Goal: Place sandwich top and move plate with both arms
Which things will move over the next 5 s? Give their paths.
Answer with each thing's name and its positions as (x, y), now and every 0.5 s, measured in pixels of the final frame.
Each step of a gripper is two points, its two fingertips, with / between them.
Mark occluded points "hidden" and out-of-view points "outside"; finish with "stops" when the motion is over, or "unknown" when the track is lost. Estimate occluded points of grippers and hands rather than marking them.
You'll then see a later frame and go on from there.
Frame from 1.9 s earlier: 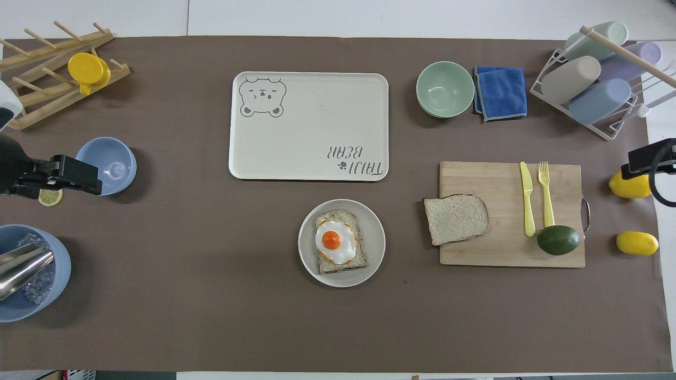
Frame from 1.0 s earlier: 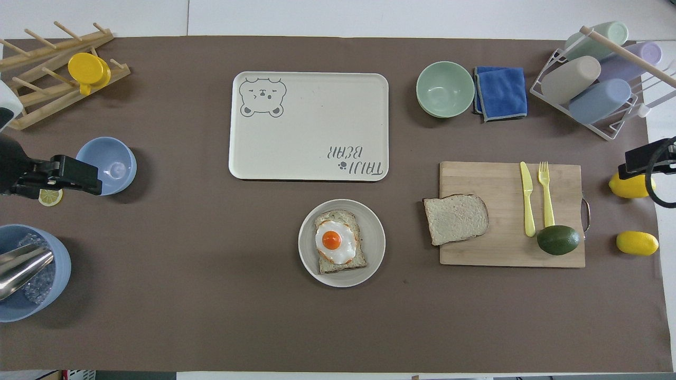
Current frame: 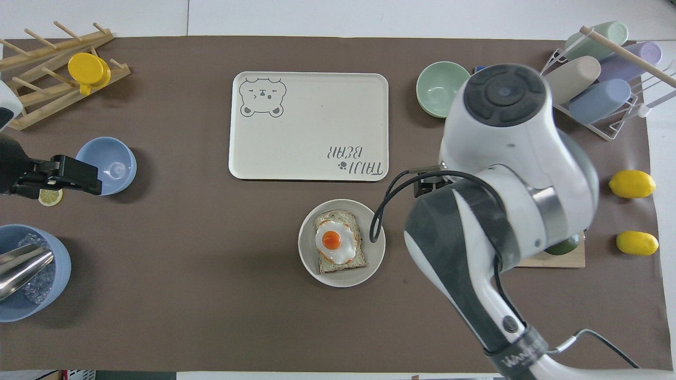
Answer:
plain bread slice: hidden hidden (455, 218) (455, 218) (455, 218) (452, 217) (385, 213) (345, 235) (341, 238) (345, 237) (346, 236)
robot's left gripper: (95, 186)/(35, 191) (95, 186)/(35, 191) (95, 186)/(35, 191) (94, 186)/(35, 191) (94, 186)/(35, 191) (94, 186)/(35, 191) (94, 186)/(34, 190) (96, 182)/(37, 187) (96, 179)/(39, 184) (98, 180)/(42, 186) (163, 182)/(114, 190)
robot's right gripper: (480, 192)/(430, 196) (448, 219)/(408, 225) (449, 227)/(413, 235) (453, 230)/(420, 238) (451, 229)/(430, 235) (442, 225)/(436, 226) (386, 228)/(382, 230) (353, 252)/(349, 254) (345, 250)/(339, 252) (346, 236)/(308, 247) (469, 193)/(416, 189)

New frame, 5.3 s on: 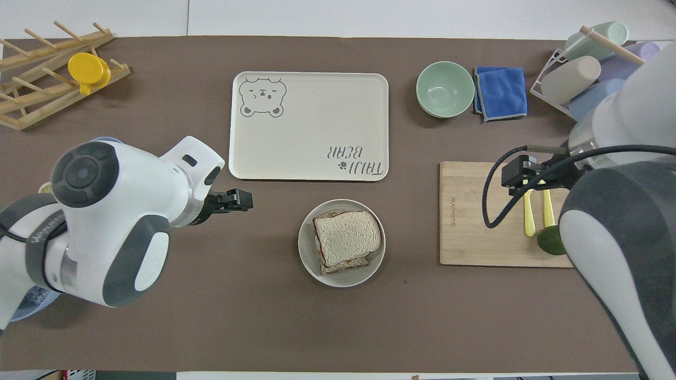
plain bread slice: (346, 236) (346, 236) (346, 236) (346, 236) (346, 236) (345, 236) (339, 221) (323, 176) (309, 131) (311, 113) (312, 105)
round white plate: (341, 243) (341, 243) (341, 243) (341, 243) (341, 243) (340, 242) (334, 228) (318, 188) (305, 142) (307, 123) (308, 114)
bread slice with fried egg: (340, 243) (340, 243) (340, 243) (340, 243) (340, 243) (339, 243) (333, 230) (317, 191) (305, 147) (307, 127) (307, 118)
robot's left gripper: (241, 202)/(197, 210) (292, 232)/(257, 237) (310, 245)/(281, 247) (308, 247)/(285, 251) (306, 245)/(292, 248) (303, 245)/(299, 246) (301, 240)/(299, 241) (275, 194)/(273, 195) (262, 142)/(260, 143) (266, 119)/(264, 120) (269, 122)/(267, 123)
robot's right gripper: (569, 195)/(510, 188) (623, 196)/(563, 191) (639, 192)/(580, 186) (651, 191)/(593, 186) (674, 184)/(615, 183) outside/(617, 174) stops

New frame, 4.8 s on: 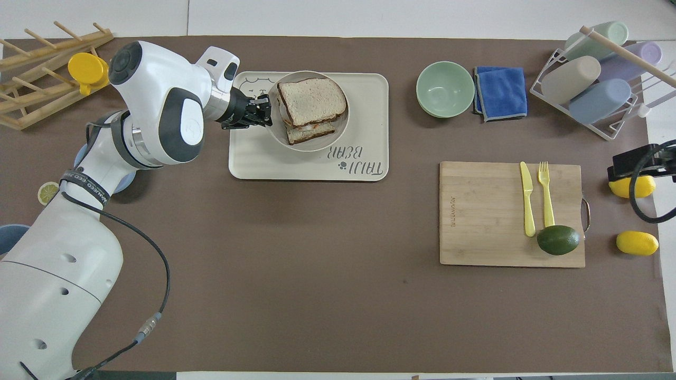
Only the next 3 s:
robot's left gripper: (269, 120)/(267, 121) (270, 122)/(265, 125) (274, 110)/(244, 122) (183, 102)/(142, 115) (102, 146)/(43, 153) (105, 195)/(47, 199) (102, 186)/(43, 191)

